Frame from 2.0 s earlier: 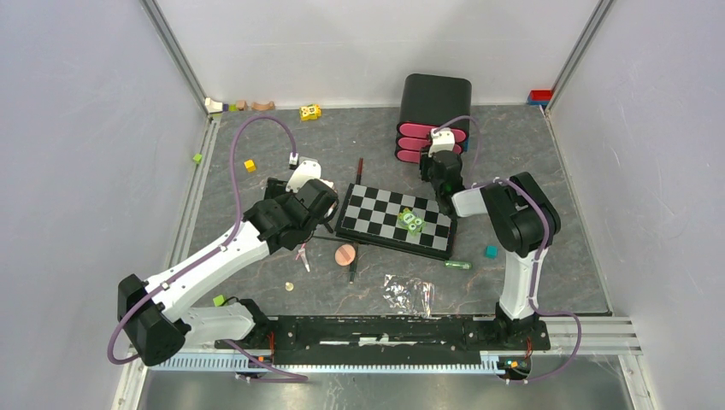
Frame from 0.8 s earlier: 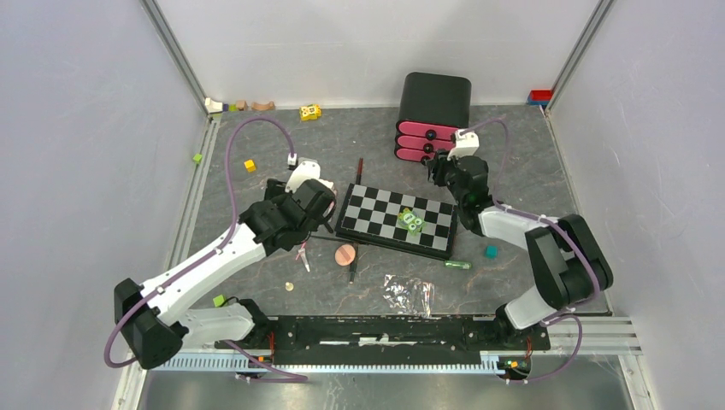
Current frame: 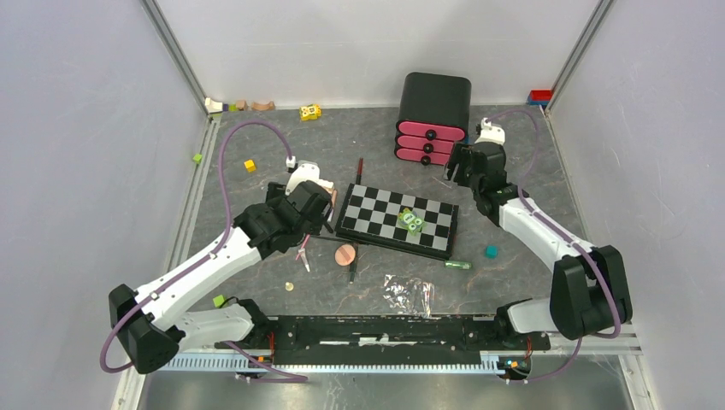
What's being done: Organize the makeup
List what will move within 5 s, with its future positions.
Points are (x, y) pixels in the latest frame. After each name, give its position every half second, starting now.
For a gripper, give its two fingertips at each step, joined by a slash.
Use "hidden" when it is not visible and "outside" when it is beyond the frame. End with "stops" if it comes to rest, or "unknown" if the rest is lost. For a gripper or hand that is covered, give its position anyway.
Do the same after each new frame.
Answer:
robot's left gripper: (279, 211)/(310, 216) (308, 179)/(342, 181) (282, 155)/(315, 151) (275, 159)/(308, 157) stops
robot's right gripper: (447, 165)/(471, 169) (437, 165)/(460, 167) (428, 167)/(447, 170) (420, 156)/(439, 160) (423, 149)/(438, 153) (425, 147)/(434, 149) (425, 147)/(433, 150) (424, 157)/(432, 159) (422, 168)/(430, 170) (422, 178)/(430, 180) (422, 177)/(429, 179)

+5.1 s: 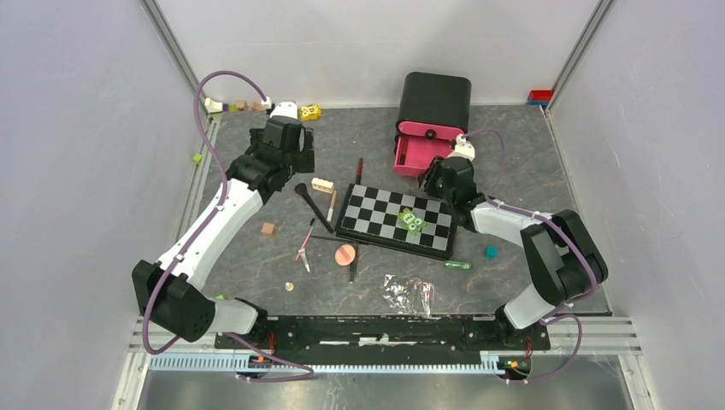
slim dark red lip gloss: (359, 171) (359, 171) (359, 171) (359, 171) (359, 171) (359, 171) (357, 170) (352, 164) (351, 149) (388, 154) (412, 162)
robot's left gripper: (270, 158)/(304, 158) (270, 158)/(304, 158) (272, 159)/(306, 159) (302, 160)/(332, 162) (333, 155)/(356, 156) (348, 164)/(367, 166) (353, 171)/(361, 172) (354, 171)/(357, 171) (350, 140)/(354, 140) (399, 152)/(402, 153) (417, 158)/(420, 158)
robot's right gripper: (421, 177)/(429, 179) (416, 177)/(434, 183) (432, 169)/(456, 172) (442, 190)/(468, 187) (446, 207)/(471, 203) (445, 212)/(471, 207) (446, 212)/(471, 207) (449, 210)/(475, 206) (454, 210)/(480, 207) (461, 206)/(488, 204) (465, 206)/(493, 205)

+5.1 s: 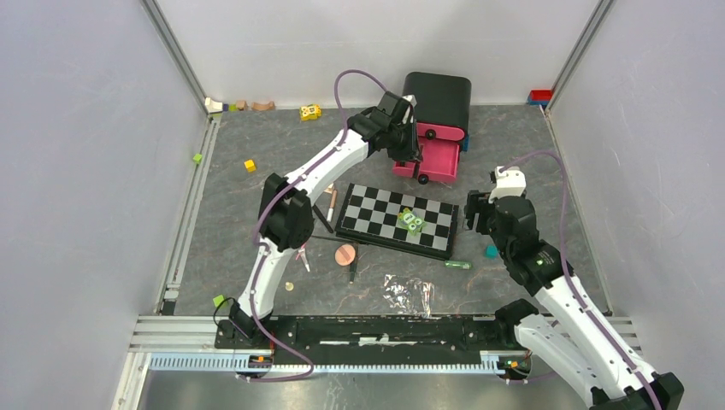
slim dark red lip gloss: (417, 164) (413, 159) (409, 156) (409, 155) (414, 156) (424, 157) (434, 158) (439, 158) stops
robot's left gripper: (418, 160)/(421, 159) (409, 149)/(412, 149) (411, 151)/(414, 150) (409, 150)/(412, 149) (412, 150)/(415, 149) (410, 151)/(417, 149) (413, 144)/(420, 142) (400, 136)/(408, 134) (327, 164)/(338, 162) (314, 179)/(325, 178) (313, 180)/(324, 180)
robot's right gripper: (466, 207)/(494, 206) (469, 208)/(497, 206) (469, 208)/(497, 207) (468, 209)/(497, 207) (468, 209)/(496, 207) (468, 209)/(497, 207) (467, 209)/(496, 207) (464, 212)/(492, 211) (463, 227)/(488, 230) (457, 240)/(473, 243) (453, 241)/(468, 245)

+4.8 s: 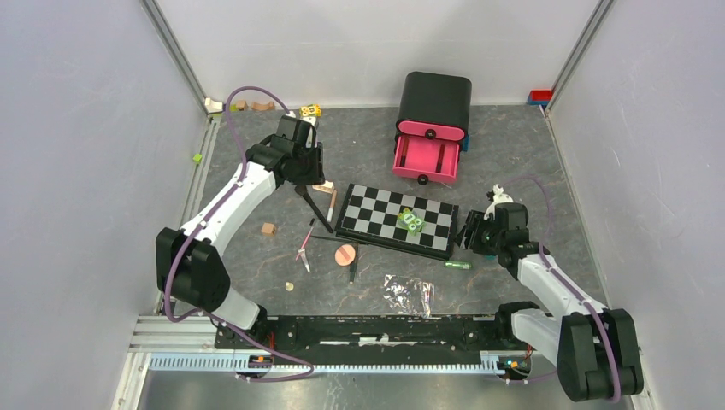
robot's right gripper: (454, 239)/(470, 242) (452, 239)/(466, 242) (458, 237)/(468, 240) (458, 235)/(470, 237) (452, 237)/(465, 240) (460, 234)/(468, 236) (467, 233)/(478, 236) (458, 236)/(470, 239) (459, 233)/(471, 235) (468, 235)/(471, 235) (469, 203)/(471, 203)

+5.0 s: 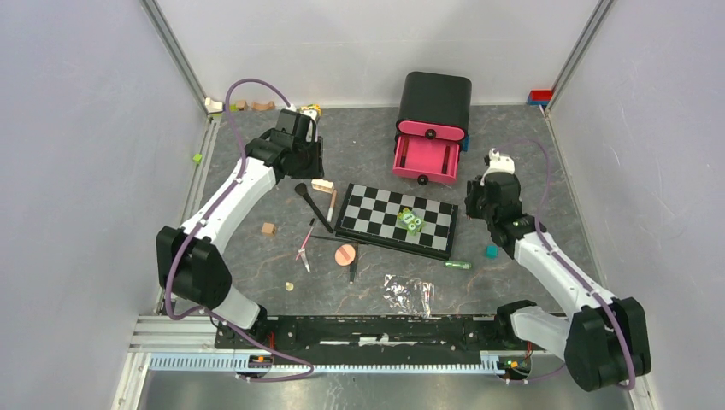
slim dark red lip gloss: (447, 161) (447, 161) (447, 161) (447, 161) (448, 161) (450, 162) (450, 163) (445, 161) (436, 159) (427, 159) (420, 158)
orange-red lip gloss with black cap: hidden (449, 168) (441, 159) (440, 154) (443, 155) (444, 154) (435, 155) (414, 155) (407, 155) stops
robot's right gripper: (469, 200)/(470, 200) (446, 159)/(448, 159) (436, 149)/(438, 150) (440, 153)/(441, 153) (444, 156)/(445, 157) (445, 152)/(446, 153) (445, 151)/(451, 154) (446, 144)/(452, 147) (457, 162)/(466, 165) (453, 172)/(460, 174) (452, 173)/(456, 175)

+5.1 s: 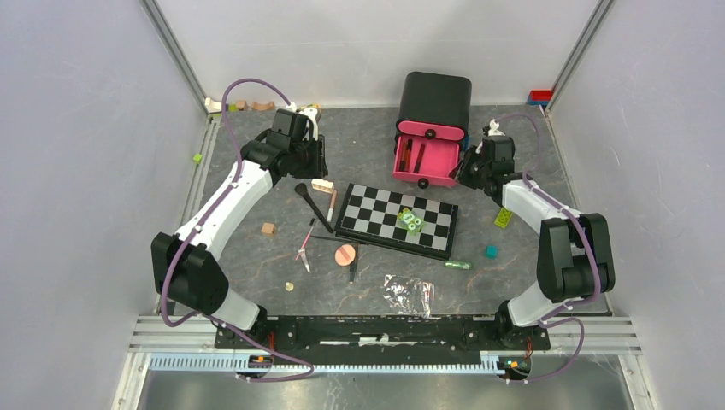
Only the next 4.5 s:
slim dark red lip gloss: (419, 157) (421, 159) (430, 161) (437, 162) (436, 162) (434, 162) (432, 162) (433, 162) (437, 163) hidden
robot's left gripper: (317, 172)/(328, 173) (317, 172)/(328, 173) (316, 172)/(328, 172) (315, 172)/(328, 172) (316, 172)/(328, 172) (316, 172)/(328, 172) (316, 172)/(328, 173) (316, 172)/(328, 173) (311, 154)/(327, 155) (295, 151)/(318, 151)
robot's right gripper: (451, 175)/(455, 176) (451, 175)/(456, 178) (472, 175)/(482, 177) (442, 244)/(465, 239) (440, 269)/(466, 259) (445, 270)/(466, 262) (452, 269)/(460, 266) (457, 268)/(462, 267) (453, 217)/(458, 216) (426, 160)/(430, 160)

